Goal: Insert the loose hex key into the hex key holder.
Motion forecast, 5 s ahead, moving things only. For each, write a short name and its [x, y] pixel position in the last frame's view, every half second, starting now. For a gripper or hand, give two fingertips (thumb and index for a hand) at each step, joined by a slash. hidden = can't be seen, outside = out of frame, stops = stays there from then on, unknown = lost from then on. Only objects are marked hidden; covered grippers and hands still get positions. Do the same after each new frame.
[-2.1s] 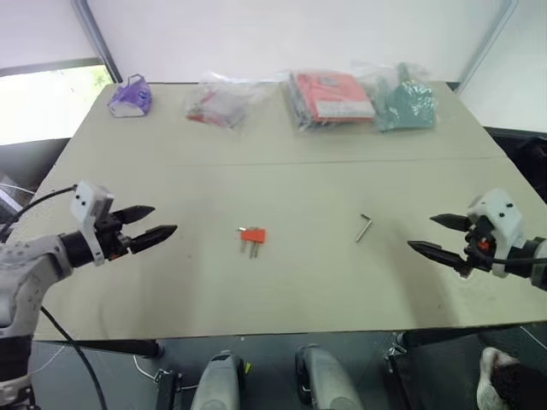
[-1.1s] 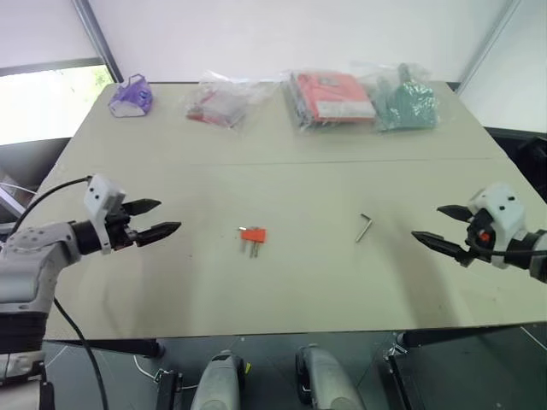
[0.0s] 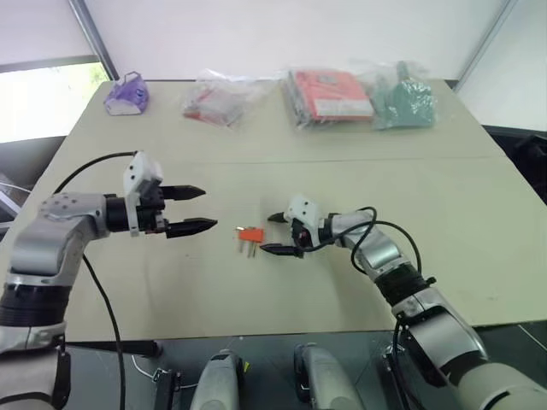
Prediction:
orange hex key holder: [252, 237] [244, 236] [260, 211] [277, 157] [269, 160] [266, 164] [265, 166] [264, 165] [269, 171] [271, 179] [273, 187]
left gripper: [206, 192]/[218, 222] [208, 196]/[221, 224] [209, 182]/[223, 205] [243, 151]/[253, 169] [262, 147]/[270, 165] [268, 146]/[274, 163] [266, 154]/[273, 164] [267, 156]/[273, 169] [274, 168]/[278, 174] [276, 177]/[279, 183] [279, 187]/[281, 192]
right gripper: [267, 219]/[259, 247] [254, 226]/[250, 242] [268, 200]/[266, 217] [287, 145]/[284, 164] [280, 148]/[277, 168] [277, 152]/[274, 172] [275, 153]/[273, 173] [274, 152]/[273, 173] [296, 169]/[296, 186] [321, 191]/[322, 204] [345, 213]/[349, 221]

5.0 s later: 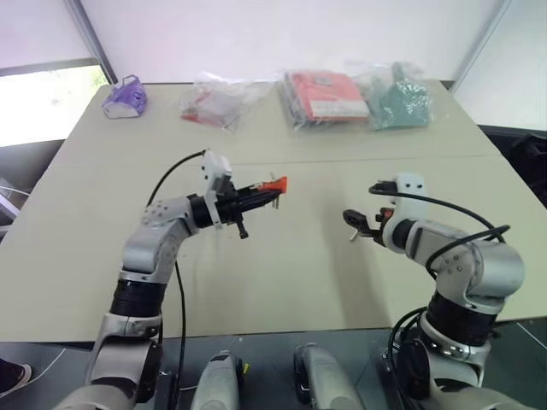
orange hex key holder: [273, 187] [279, 189] [280, 192] [280, 192] [277, 193] [277, 195] [277, 196] [275, 196] [276, 196] [278, 198] [281, 201]
silver hex key: [360, 226] [360, 226] hidden [350, 235] [339, 240] [339, 240] [340, 239] [341, 234] [338, 233] [346, 234] [361, 238]
left gripper: [279, 187]/[281, 192] [285, 189]/[287, 193] [286, 192]/[288, 196] [286, 192]/[288, 197] [284, 194]/[287, 198] [284, 195]/[286, 199] [283, 195]/[286, 199] [282, 196]/[285, 200] [283, 196]/[285, 200] [285, 198]/[287, 202] [288, 200]/[291, 204]
right gripper: [345, 213]/[349, 221] [335, 222]/[335, 230] [342, 223]/[342, 230] [346, 221]/[348, 226] [348, 223]/[349, 227] [334, 227]/[333, 231] [326, 250]/[324, 254] [330, 241]/[329, 244] [337, 237]/[336, 241] [349, 235]/[349, 238] [361, 224]/[366, 235]

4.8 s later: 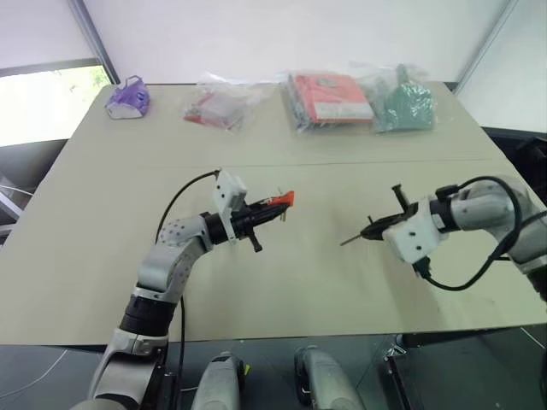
orange hex key holder: [280, 201] [282, 201] [287, 201] [295, 202] [289, 204] [288, 203] [289, 203] [286, 196] [282, 182] [280, 162] [284, 161]
silver hex key: [358, 234] [365, 244] [367, 248] [367, 248] [367, 248] [367, 248] [364, 246] [353, 218] [340, 170] [326, 130] [317, 127]
left gripper: [287, 200]/[290, 204] [289, 201]/[292, 205] [294, 200]/[297, 204] [302, 202]/[304, 206] [296, 203]/[299, 207] [295, 203]/[297, 207] [296, 202]/[298, 207] [292, 195]/[295, 199] [288, 181]/[291, 185] [286, 161]/[289, 166] [290, 159]/[293, 164]
right gripper: [361, 231]/[361, 235] [362, 213]/[373, 234] [358, 202]/[364, 215] [353, 235]/[354, 239] [347, 246]/[347, 251] [347, 247]/[348, 252] [355, 239]/[356, 244] [357, 206]/[358, 210] [346, 154]/[346, 158] [333, 108]/[332, 112] [325, 105]/[324, 109]

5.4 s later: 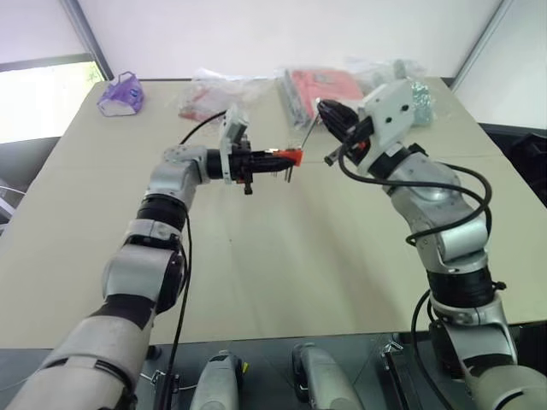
orange hex key holder: [287, 160] [288, 163] [288, 166] [287, 164] [288, 163] [288, 165] [288, 163] [286, 169] [287, 172] [289, 163] [290, 158]
silver hex key: [311, 126] [310, 126] [311, 126] [312, 129] [311, 132] [307, 134] [303, 138] [308, 132] [311, 125] [307, 126] [305, 127]
left gripper: [292, 158]/[296, 162] [294, 161]/[296, 165] [293, 165]/[296, 169] [293, 163]/[296, 168] [294, 162]/[296, 166] [294, 164]/[297, 168] [294, 162]/[296, 166] [292, 168]/[294, 172] [292, 170]/[295, 175] [295, 161]/[297, 166] [296, 157]/[299, 161]
right gripper: [320, 102]/[318, 107] [319, 104]/[317, 108] [320, 104]/[318, 108] [321, 108]/[319, 112] [320, 112]/[318, 116] [313, 113]/[311, 117] [306, 120]/[304, 124] [311, 117]/[308, 122] [314, 109]/[312, 113] [311, 109]/[308, 113] [309, 109]/[307, 113]
human hand: outside outside [535, 133]/[527, 144] [520, 134]/[513, 142] [506, 134]/[499, 142] [500, 135]/[494, 143] [495, 134]/[489, 140] stops

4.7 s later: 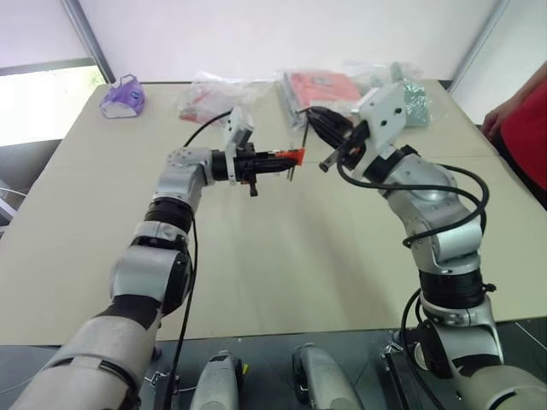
orange hex key holder: [290, 159] [290, 158] [289, 156] [289, 155] [288, 157] [291, 161] [291, 162] [292, 161] [293, 157] [294, 155] [262, 190]
silver hex key: [305, 126] [305, 127] [305, 129] [304, 130] [305, 131] [307, 131] [306, 132] [306, 132] [305, 139] [302, 156] [270, 193]
left gripper: [296, 157]/[298, 161] [296, 156]/[299, 160] [295, 155]/[298, 159] [295, 154]/[297, 158] [294, 156]/[296, 161] [297, 160]/[299, 164] [297, 161]/[299, 165] [298, 160]/[301, 164] [299, 155]/[301, 159] [300, 153]/[303, 157] [267, 190]/[269, 194]
right gripper: [309, 108]/[307, 113] [309, 110]/[307, 114] [309, 112]/[306, 116] [309, 114]/[306, 118] [309, 114]/[306, 118] [309, 114]/[307, 118] [309, 114]/[307, 118] [309, 114]/[307, 118] [315, 112]/[305, 122] [328, 105]/[300, 130] [311, 138]/[288, 169]

